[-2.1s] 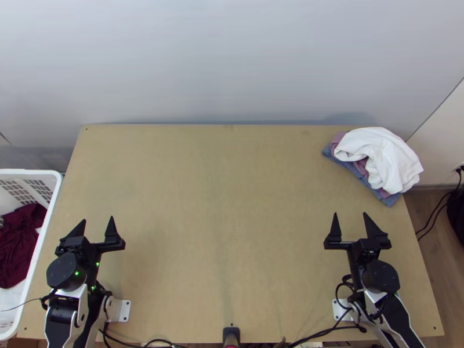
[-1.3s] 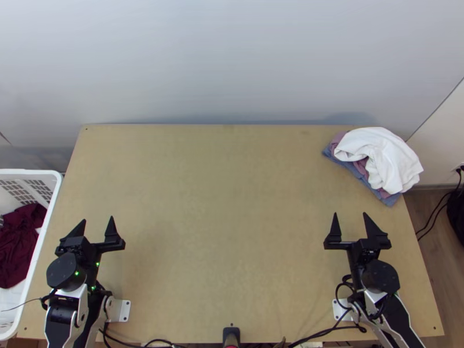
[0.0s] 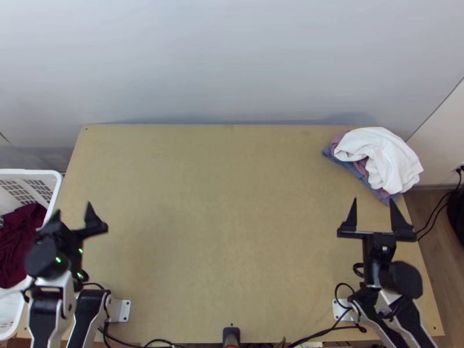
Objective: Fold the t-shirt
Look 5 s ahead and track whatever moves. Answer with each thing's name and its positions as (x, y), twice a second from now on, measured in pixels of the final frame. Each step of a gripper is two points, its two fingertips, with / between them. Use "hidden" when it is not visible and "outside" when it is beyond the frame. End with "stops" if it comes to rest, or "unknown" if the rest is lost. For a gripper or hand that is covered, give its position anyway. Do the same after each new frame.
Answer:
maroon t-shirt: (14, 244) (14, 244) (14, 244) (14, 243) (14, 243) (13, 242) (14, 239) (13, 226) (72, 213) (130, 201) (179, 199)
robot's left gripper: (62, 210)/(93, 202) (9, 196)/(35, 177) outside outside outside outside outside outside outside (135, 135)/(135, 135) (241, 172)/(241, 172)
robot's right gripper: (354, 196)/(392, 198) (358, 182)/(396, 186) (359, 174)/(397, 178) (355, 171)/(393, 173) (350, 175)/(388, 174) (348, 175)/(384, 174) (352, 170)/(390, 169) (367, 162)/(408, 165) (382, 160)/(425, 166) (391, 160)/(435, 167) (392, 156)/(437, 164)

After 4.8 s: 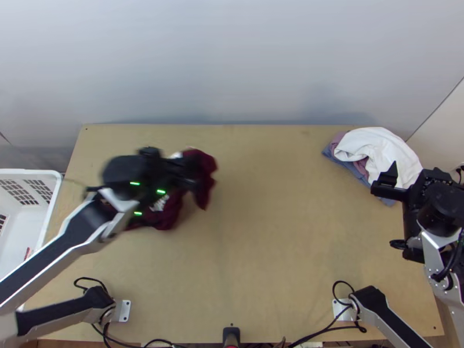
maroon t-shirt: (165, 193) (201, 207) (223, 217) (223, 217) (223, 217) (223, 217) (222, 214) (222, 210) (221, 210) (217, 217) (216, 220)
robot's left gripper: (201, 154)/(201, 154) (284, 197)/(284, 197) (268, 198)/(291, 211) (201, 172)/(224, 177) (181, 175)/(203, 177) (186, 186)/(206, 188) (195, 188)/(201, 189) (191, 167)/(191, 167) (185, 173)/(185, 173) (172, 229)/(172, 229) (162, 239)/(162, 239)
robot's right gripper: (393, 159)/(437, 166) (394, 153)/(438, 161) (386, 152)/(428, 159) (358, 148)/(398, 150) (332, 149)/(368, 150) (323, 152)/(357, 153) (314, 154)/(346, 154) (282, 165)/(311, 165) (249, 182)/(273, 181) (241, 178)/(265, 178) (222, 200)/(245, 196)

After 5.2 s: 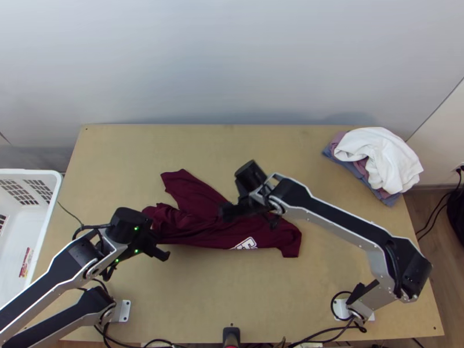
maroon t-shirt: (216, 220) (216, 219) (218, 217) (204, 189) (178, 136) (135, 121) (131, 115) (177, 123) (195, 143) (212, 162) (204, 161)
robot's left gripper: (162, 234)/(162, 234) (163, 226)/(163, 226) (161, 215)/(161, 215) (136, 153)/(136, 153) (58, 68)/(58, 68) outside outside (85, 1)/(85, 1) (178, 52)/(178, 52) (176, 70)/(176, 70) (129, 71)/(129, 71)
robot's right gripper: (217, 213)/(240, 207) (207, 225)/(227, 218) (220, 207)/(220, 207) (243, 142)/(243, 142) (253, 92)/(253, 92) (253, 51)/(254, 51) (267, 31)/(267, 31) (264, 60)/(264, 60) (290, 97)/(290, 97) (280, 106)/(280, 106) (251, 104)/(251, 104)

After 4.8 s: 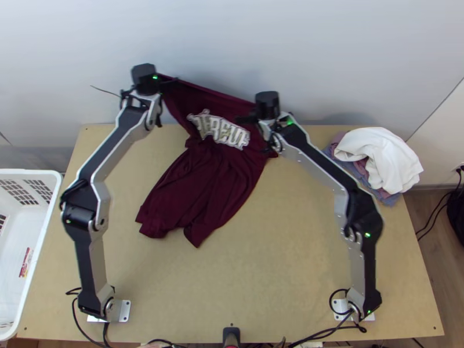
maroon t-shirt: (206, 161) (202, 161) (202, 163) (202, 169) (201, 178) stops
robot's left gripper: (146, 70)/(146, 70) (114, 75)/(123, 72) (111, 84)/(137, 75) (106, 100)/(130, 90) (151, 114)/(173, 105) (170, 141)/(193, 136) (178, 190)/(202, 193) (180, 222)/(203, 230) (186, 235)/(204, 243) (191, 239)/(199, 242) (193, 234)/(193, 234)
robot's right gripper: (262, 105)/(262, 105) (241, 108)/(250, 108) (237, 115)/(262, 117) (247, 111)/(275, 113) (248, 110)/(276, 111) (260, 119)/(286, 121) (269, 133)/(292, 137) (267, 137)/(289, 142) (266, 137)/(287, 142) (264, 143)/(281, 146) (268, 147)/(269, 147)

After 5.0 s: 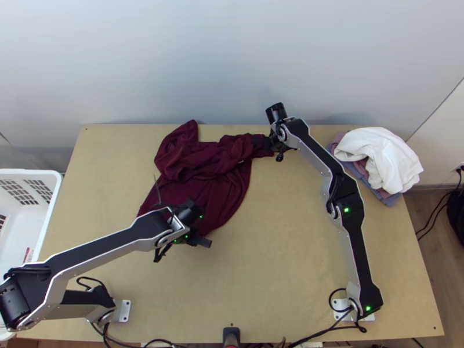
maroon t-shirt: (201, 181) (200, 170) (196, 156) (201, 132) (230, 126) (236, 190) (239, 222) (239, 226) stops
robot's left gripper: (193, 234)/(193, 234) (175, 204)/(175, 204) (121, 141)/(121, 141) (43, 82)/(43, 82) outside outside (104, 178)/(104, 178) (136, 177)/(136, 177) (141, 169)/(158, 165) (161, 196)/(180, 193) (167, 210)/(184, 208)
robot's right gripper: (268, 147)/(269, 147) (278, 132)/(278, 132) (302, 98)/(302, 98) (363, 60)/(363, 60) outside outside (388, 130)/(388, 130) (349, 145)/(349, 145) (334, 149)/(334, 149) stops

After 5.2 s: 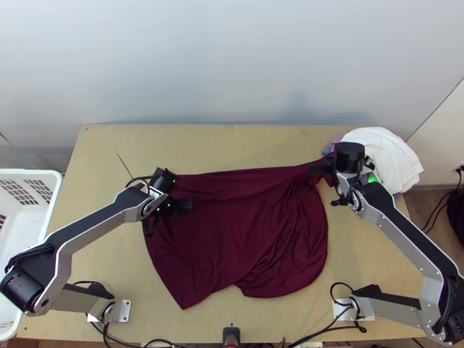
maroon t-shirt: (238, 227) (238, 227) (239, 223) (241, 195) (233, 142) (242, 139) (249, 165) (241, 218) (228, 209) (225, 188) (227, 189)
robot's left gripper: (168, 210)/(186, 209) (174, 209)/(185, 208) (176, 196)/(176, 196) (149, 154)/(149, 154) (86, 97)/(86, 97) (26, 65)/(26, 65) outside outside outside (72, 126)/(72, 126) (110, 120)/(110, 120)
robot's right gripper: (335, 152)/(335, 152) (335, 154)/(335, 154) (336, 152)/(336, 152) (358, 124)/(358, 124) (415, 83)/(415, 83) outside outside outside outside (396, 114)/(396, 114) (342, 103)/(342, 103)

